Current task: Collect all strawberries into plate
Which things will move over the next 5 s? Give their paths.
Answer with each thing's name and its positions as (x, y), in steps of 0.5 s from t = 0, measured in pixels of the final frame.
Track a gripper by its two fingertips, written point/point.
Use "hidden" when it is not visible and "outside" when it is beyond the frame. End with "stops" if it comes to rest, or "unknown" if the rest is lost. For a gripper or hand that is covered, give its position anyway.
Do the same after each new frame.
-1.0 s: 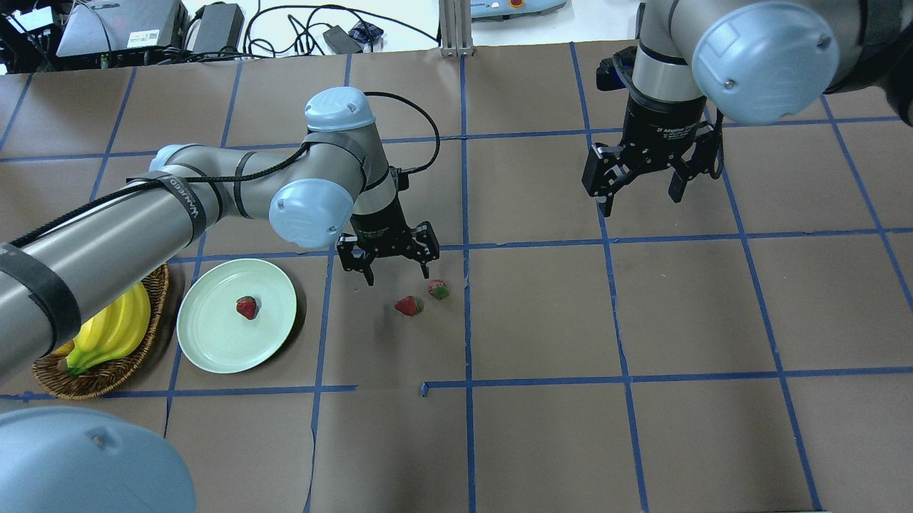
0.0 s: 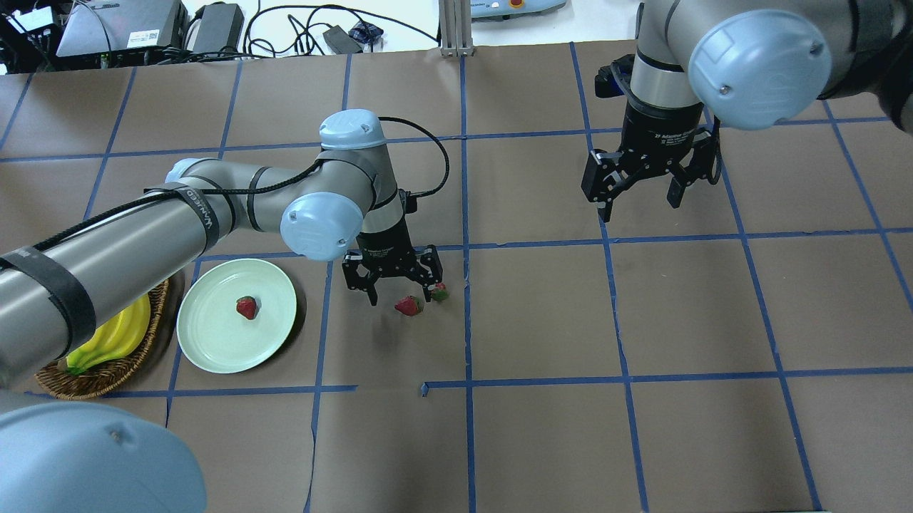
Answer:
red strawberry: (409, 305) (409, 305) (407, 306) (405, 306) (400, 299) (347, 278) (287, 290) (249, 316) (222, 337) (208, 320) (206, 309)
robot's left gripper: (377, 302)/(426, 298) (374, 311)/(423, 309) (376, 313)/(424, 311) (382, 313)/(420, 312) (389, 308)/(411, 308) (349, 284)/(372, 285) (256, 289)/(279, 293) (238, 312)/(263, 317) (228, 280)/(281, 289) (287, 254)/(340, 252) (355, 260)/(406, 248)
robot's right gripper: (607, 216)/(670, 203) (607, 217)/(670, 204) (607, 217)/(670, 204) (607, 217)/(670, 204) (607, 217)/(670, 204) (607, 217)/(670, 204) (606, 217)/(670, 204) (606, 220)/(669, 207) (606, 221)/(669, 208) (612, 215)/(675, 201) (626, 209)/(690, 195)

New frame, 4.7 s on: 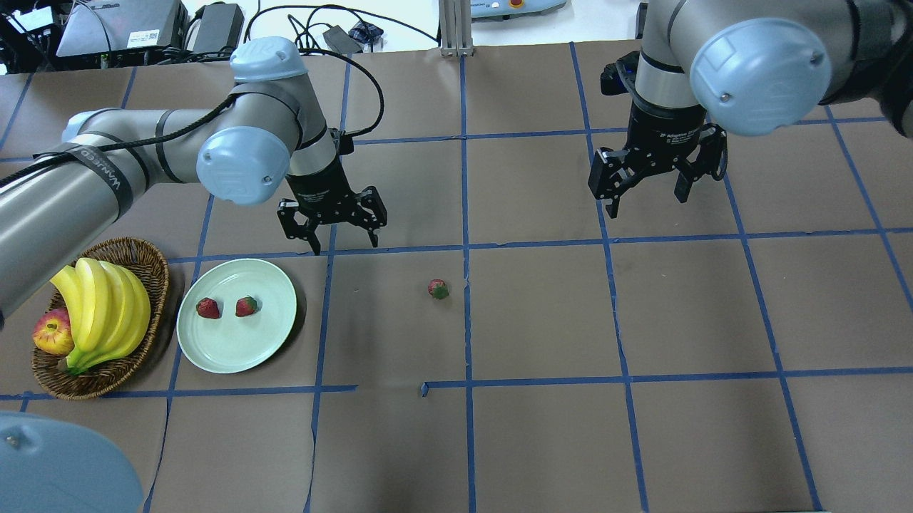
red strawberry with green top: (438, 289) (438, 289) (438, 289) (438, 289) (437, 289) (411, 271) (310, 265) (261, 291) (280, 313) (272, 289) (272, 292)
robot's left gripper: (318, 251)/(371, 244) (373, 268)/(423, 255) (407, 283)/(455, 267) (415, 294)/(460, 279) (430, 297)/(448, 291) (405, 278)/(422, 274) (300, 271)/(319, 271) (244, 295)/(263, 297) (231, 300)/(271, 305) (221, 251)/(276, 257) (236, 182)/(294, 183)
robot's right gripper: (614, 212)/(678, 198) (633, 208)/(698, 195) (636, 209)/(700, 197) (635, 210)/(700, 198) (635, 210)/(699, 198) (635, 209)/(700, 197) (635, 208)/(700, 197) (635, 209)/(700, 197) (636, 207)/(700, 196) (640, 201)/(706, 189) (649, 188)/(720, 178)

